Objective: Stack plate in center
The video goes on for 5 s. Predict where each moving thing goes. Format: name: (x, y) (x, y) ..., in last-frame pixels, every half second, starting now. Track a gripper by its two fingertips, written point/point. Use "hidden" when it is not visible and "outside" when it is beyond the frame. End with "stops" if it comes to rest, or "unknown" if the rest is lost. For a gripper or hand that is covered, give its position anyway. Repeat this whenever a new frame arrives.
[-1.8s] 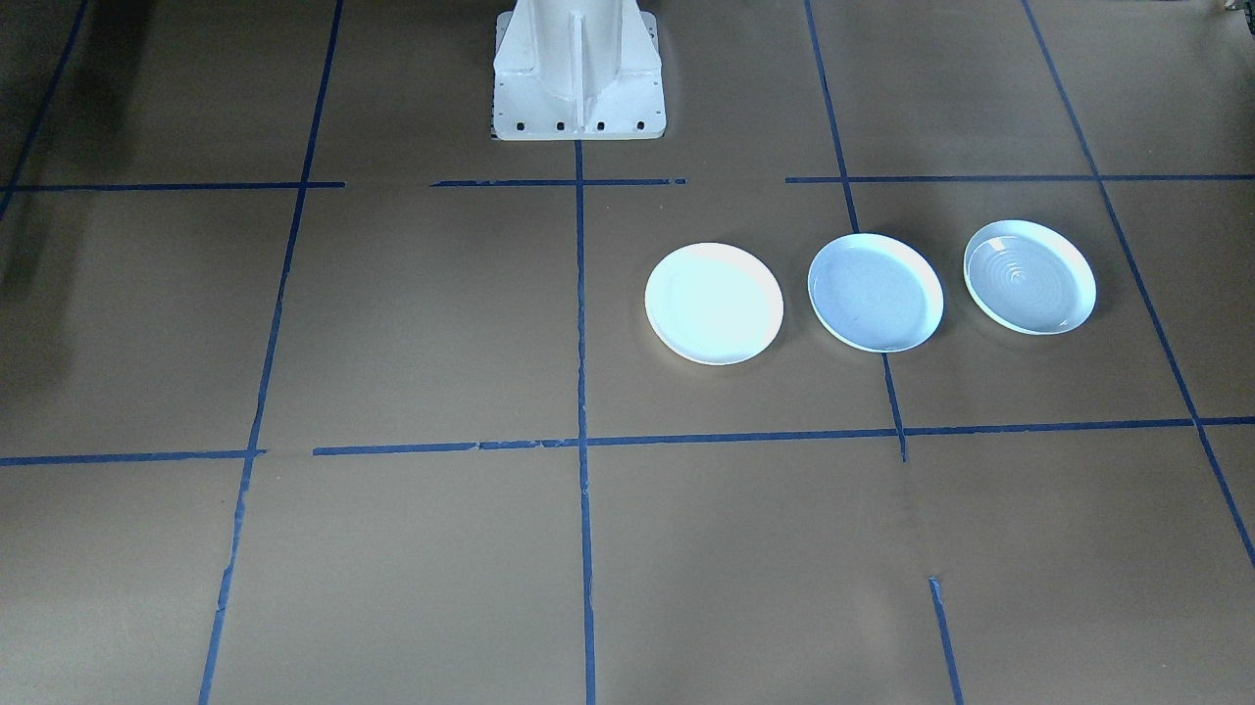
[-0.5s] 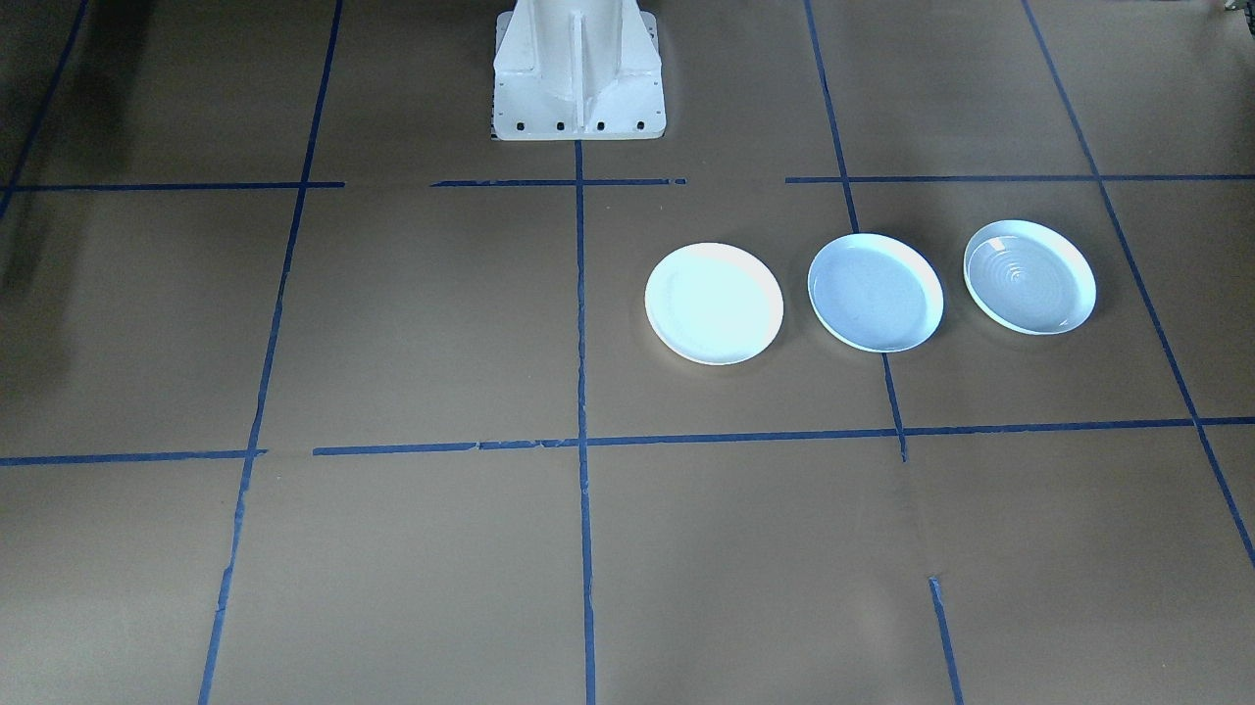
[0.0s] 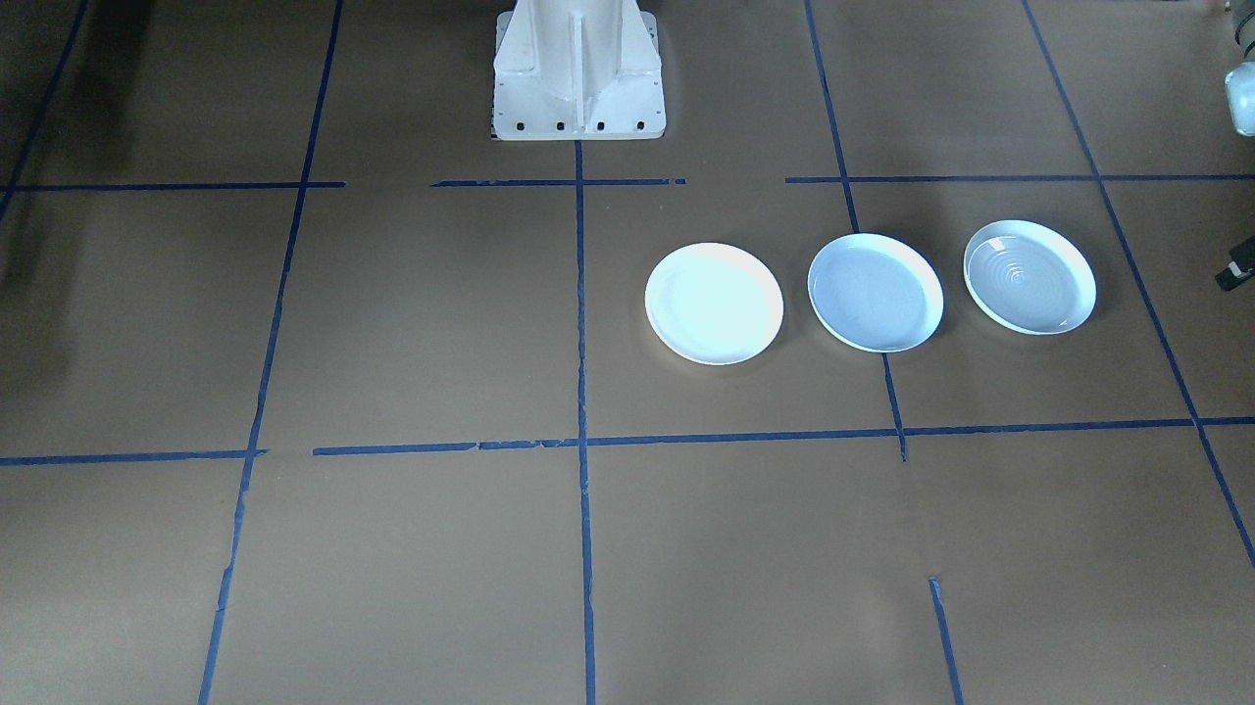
light blue plate: (1029, 278) (1029, 278) (1029, 278) (1029, 278) (1029, 278) (1029, 278) (1029, 278) (1025, 270) (1017, 255) (1009, 240) (1006, 241)
gripper: (1220, 280)/(1226, 288) (1161, 296)/(1167, 306) (1125, 286)/(1134, 291) (1091, 274)/(1103, 274) (1064, 265)/(1078, 261) (1063, 267)/(1076, 266) (1062, 269)/(1074, 270) (1061, 261)/(1073, 264) (1060, 245)/(1073, 248) (1059, 228)/(1073, 232) (1060, 228)/(1073, 232)

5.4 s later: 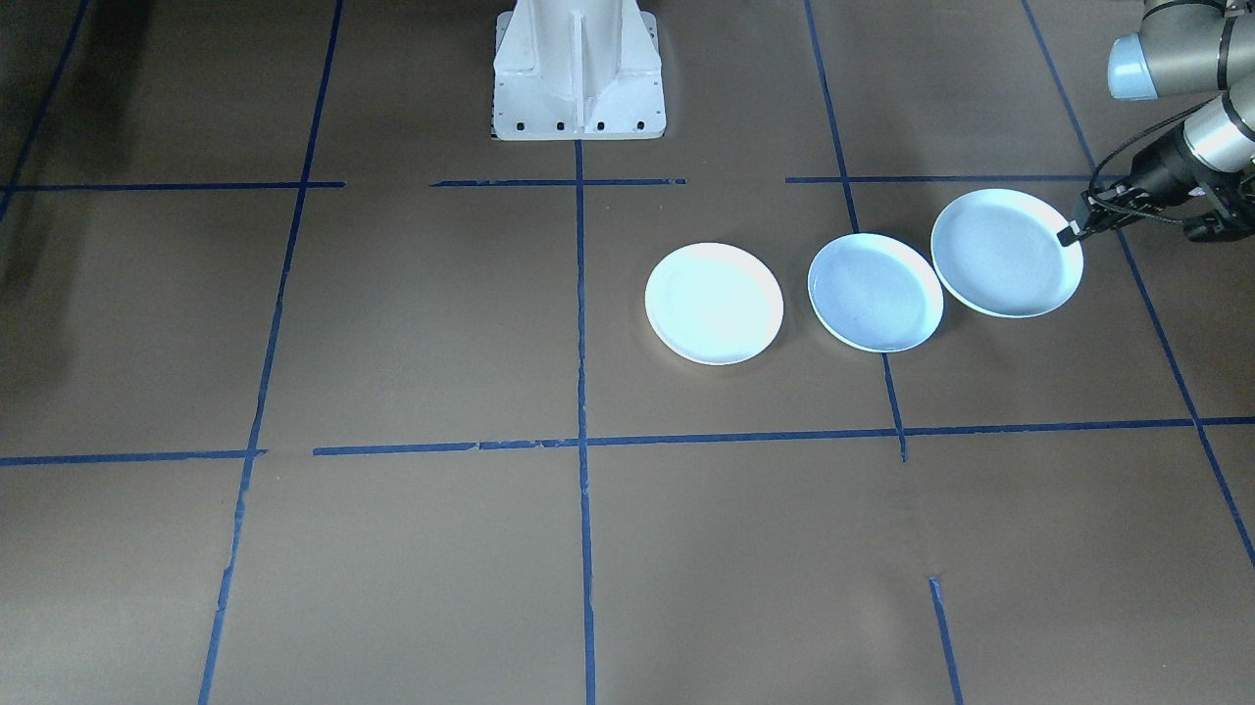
light blue plate: (1006, 253) (958, 267) (910, 282) (876, 292) stops
gripper: (1061, 237)/(1075, 241) (1016, 242)/(1029, 246) (972, 247)/(983, 251) (932, 247)/(942, 251) (903, 237)/(913, 241) (860, 242)/(871, 243) (799, 267)/(811, 263) (737, 292)/(751, 282) (741, 293)/(755, 284) (750, 287)/(763, 280) (766, 269)/(779, 264)

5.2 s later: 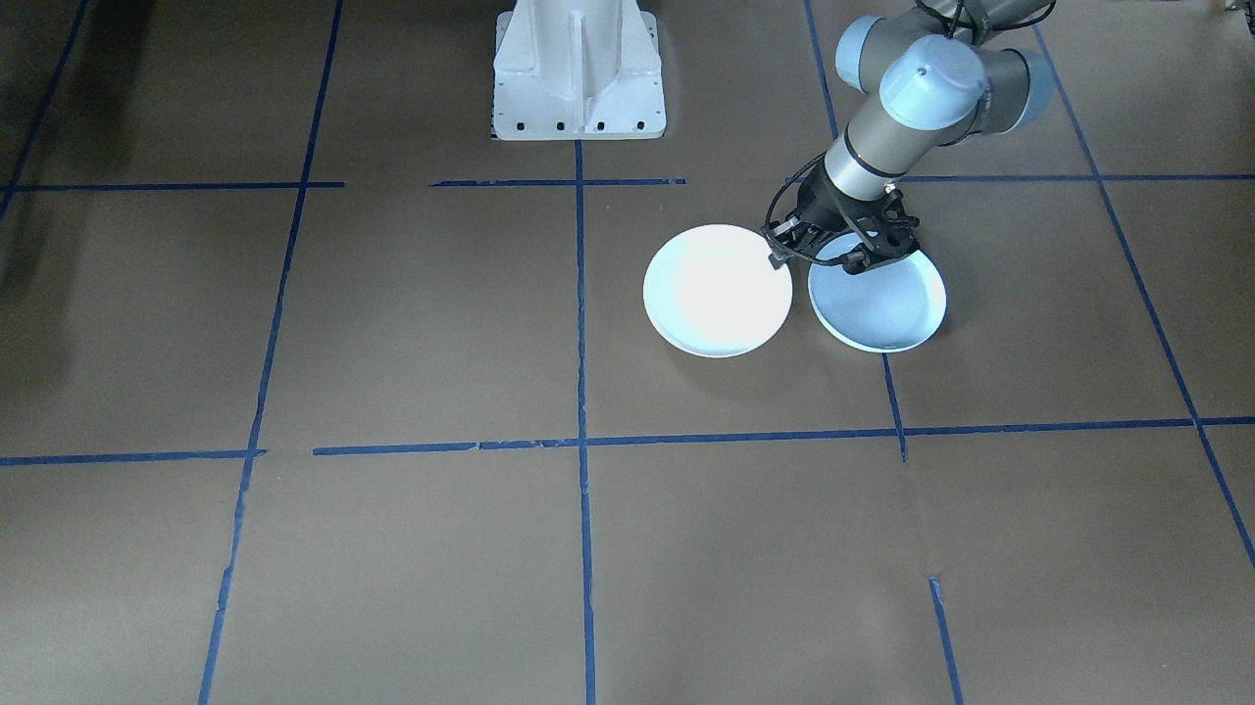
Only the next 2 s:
white plate: (718, 290) (748, 274) (791, 274) (841, 282) (878, 288)
gripper: (775, 260)/(786, 257) (807, 247)/(818, 245) (852, 241)/(863, 239) (903, 239)/(914, 236) (943, 237)/(953, 233)

